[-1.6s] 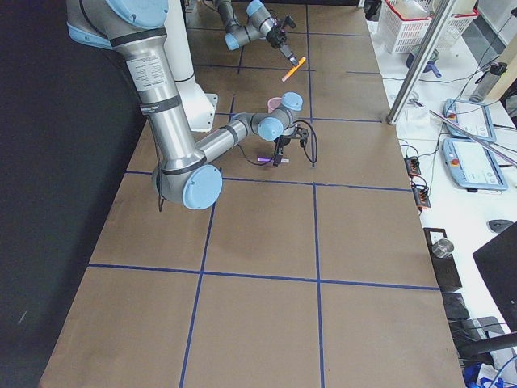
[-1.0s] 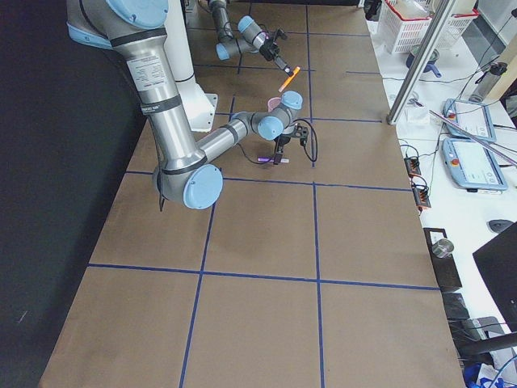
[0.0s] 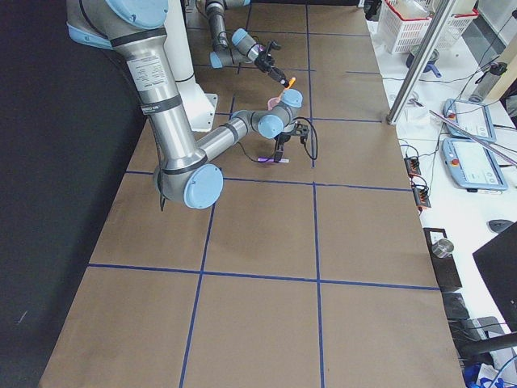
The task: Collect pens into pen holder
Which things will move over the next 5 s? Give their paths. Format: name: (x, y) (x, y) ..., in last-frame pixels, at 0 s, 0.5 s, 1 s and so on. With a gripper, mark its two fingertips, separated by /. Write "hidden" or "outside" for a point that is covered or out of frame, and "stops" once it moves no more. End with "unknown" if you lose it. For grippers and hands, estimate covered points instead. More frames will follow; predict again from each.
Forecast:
purple pen: (273, 160) (273, 160) (273, 160) (273, 160) (273, 160) (273, 160) (273, 160) (273, 160) (273, 159) (274, 158) (282, 150)
robot's left gripper: (290, 88)/(289, 88) (289, 89)/(288, 90) (289, 88)/(286, 89) (290, 85)/(284, 86) (300, 81)/(294, 84) (313, 67)/(310, 72) (320, 42)/(318, 48) (325, 19)/(323, 24) (326, 9)/(322, 14) (319, 6)/(316, 11) (310, 6)/(306, 10)
robot's right gripper: (277, 147)/(275, 162) (276, 147)/(275, 162) (277, 147)/(275, 161) (277, 147)/(275, 162) (276, 148)/(275, 163) (276, 148)/(275, 163) (276, 151)/(275, 164) (275, 154)/(275, 163) (275, 158)/(274, 161) (275, 158)/(275, 161) (283, 151)/(282, 154)

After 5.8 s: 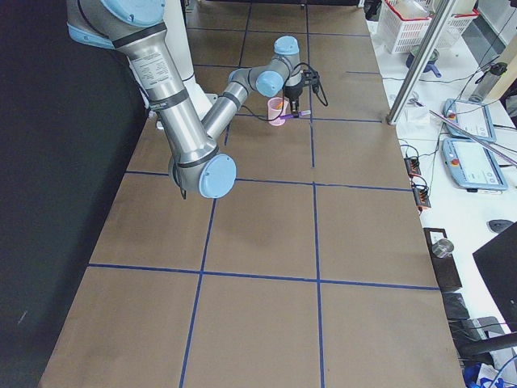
purple pen: (295, 115) (294, 103) (291, 96) (287, 92) (284, 91) (284, 96) (283, 101) (281, 105) stops
robot's left gripper: (303, 3)/(300, 10) outside/(291, 7) stops
robot's right gripper: (296, 114)/(296, 117) (292, 103)/(292, 106) (298, 88)/(298, 91) (290, 83)/(290, 86) (285, 90)/(285, 93) (285, 94)/(286, 97) (284, 89)/(286, 97) (284, 77)/(286, 92) (288, 88)/(290, 103) (294, 128)/(297, 144) (300, 173)/(304, 193)

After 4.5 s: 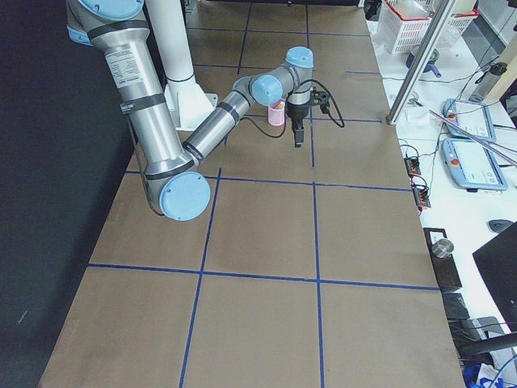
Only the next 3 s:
robot's right gripper: (294, 130)/(298, 147) (300, 176)/(304, 197) (299, 232)/(305, 258) (281, 260)/(286, 289) (279, 269)/(283, 299) stops

